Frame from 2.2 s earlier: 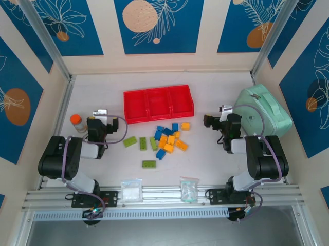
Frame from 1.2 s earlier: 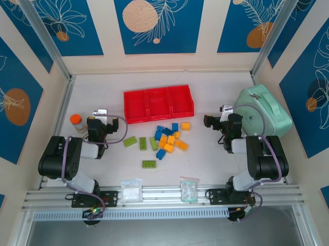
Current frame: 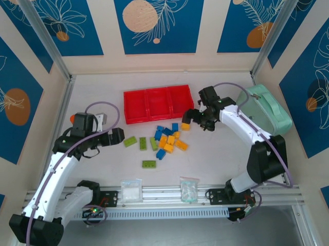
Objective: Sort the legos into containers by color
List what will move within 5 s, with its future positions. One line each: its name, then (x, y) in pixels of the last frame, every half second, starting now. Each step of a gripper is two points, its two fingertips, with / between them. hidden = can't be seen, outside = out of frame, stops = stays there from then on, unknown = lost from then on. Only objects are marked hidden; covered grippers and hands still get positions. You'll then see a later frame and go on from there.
small yellow lego brick: (186, 126) (186, 126) (186, 126) (186, 126) (185, 118) (182, 105) (177, 95) (175, 101) hidden hidden hidden
robot's left gripper: (105, 137)/(122, 134) (108, 140)/(124, 137) (108, 139)/(124, 137) (108, 139)/(124, 137) (109, 139)/(125, 138) (111, 138)/(126, 137) (112, 139)/(127, 138) stops
robot's right gripper: (186, 123)/(202, 127) (183, 124)/(197, 126) (182, 124)/(195, 125) (182, 125)/(194, 126) (185, 126)/(192, 126) (179, 95)/(186, 95) (174, 92)/(182, 92) (172, 97)/(188, 97) (172, 123)/(186, 122) (171, 125)/(182, 124) (174, 126)/(182, 125)

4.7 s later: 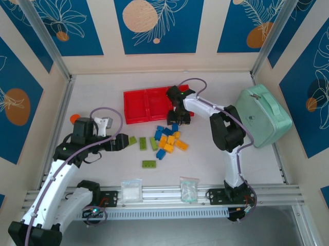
small blue lego brick: (175, 127) (176, 127) (160, 100) (160, 105) (163, 109) stops
long yellow lego brick: (181, 145) (181, 145) (181, 145) (181, 145) (181, 145) (181, 145) (182, 141) (182, 130) (182, 119) (181, 111) (180, 103)
robot's right gripper: (172, 124)/(183, 124) (175, 126)/(180, 125) (156, 97)/(161, 95) (154, 98)/(162, 96) (154, 102)/(169, 98) (174, 147)/(185, 135) (178, 153)/(185, 141) (182, 149)/(186, 142) (182, 134)/(184, 131) (177, 96)/(180, 95) (173, 100)/(183, 97)

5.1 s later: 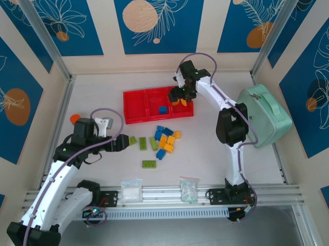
small yellow lego brick: (177, 134) (177, 134) (177, 134) (178, 134) (182, 133) (183, 133) (184, 123) (184, 94) (182, 99) (183, 102) (184, 106)
robot's left gripper: (113, 139)/(129, 140) (113, 140)/(129, 140) (113, 140)/(129, 140) (114, 140)/(129, 140) (114, 140)/(129, 140) (114, 140)/(129, 140) (114, 140)/(129, 140) (114, 140)/(129, 140) (114, 140)/(129, 140) (114, 140)/(129, 140) (120, 144)/(135, 145)
robot's right gripper: (173, 101)/(184, 98) (180, 111)/(194, 111) (179, 131)/(187, 130) (177, 136)/(185, 134) (181, 134)/(190, 133) (180, 135)/(187, 134) (181, 128)/(186, 127) (180, 94)/(184, 94) (174, 100)/(181, 100) (170, 98)/(186, 98) (187, 115)/(204, 116)

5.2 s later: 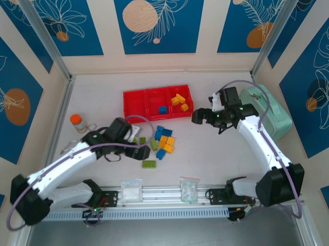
long green lego brick: (149, 164) (149, 164) (149, 164) (149, 164) (149, 164) (149, 164) (149, 164) (148, 165) hidden hidden (137, 108)
robot's left gripper: (131, 148)/(147, 153) (166, 147)/(179, 156) (161, 148)/(174, 156) (140, 157)/(153, 167) (142, 158)/(153, 169) (146, 158)/(156, 169) (145, 163)/(154, 171) (146, 164)/(150, 167) (145, 144)/(149, 146) (136, 112)/(141, 113) (134, 106)/(143, 106)
robot's right gripper: (194, 120)/(211, 123) (208, 120)/(225, 126) stops

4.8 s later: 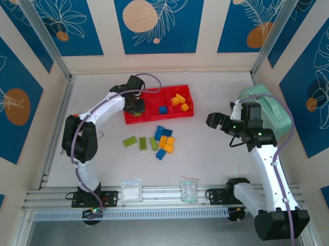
long green lego brick: (137, 110) (137, 105) (137, 105) (137, 105) (137, 105) (137, 105) (137, 105) (137, 105) hidden (137, 103) (137, 103)
long green lego brick: (143, 143) (143, 143) (143, 143) (143, 143) (143, 143) (142, 143) (140, 130) (138, 113) (136, 109) (136, 113) (136, 113)
robot's left gripper: (134, 109)/(141, 109) (128, 107)/(145, 107) (124, 135)/(143, 135) (132, 147)/(146, 147) (138, 145)/(148, 145) (141, 144)/(146, 144) (137, 128)/(142, 128) (134, 107)/(139, 106) (131, 106)/(141, 105) (120, 113)/(139, 112) (121, 137)/(138, 140)

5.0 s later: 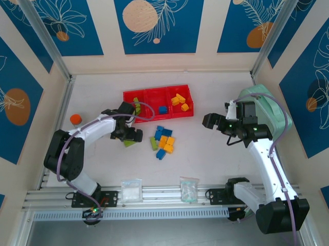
long green lego brick: (130, 141) (131, 142) (133, 143) (134, 145) (134, 145) (136, 109) (137, 101) (141, 109) stops
robot's left gripper: (121, 137)/(138, 140) (128, 140)/(141, 143) (130, 143)/(140, 146) (133, 146)/(138, 147) (133, 145)/(137, 146) (133, 108)/(138, 109) (133, 102)/(139, 102) (129, 104)/(141, 104) (133, 125)/(148, 125) (143, 141)/(156, 142) (144, 144)/(154, 145)

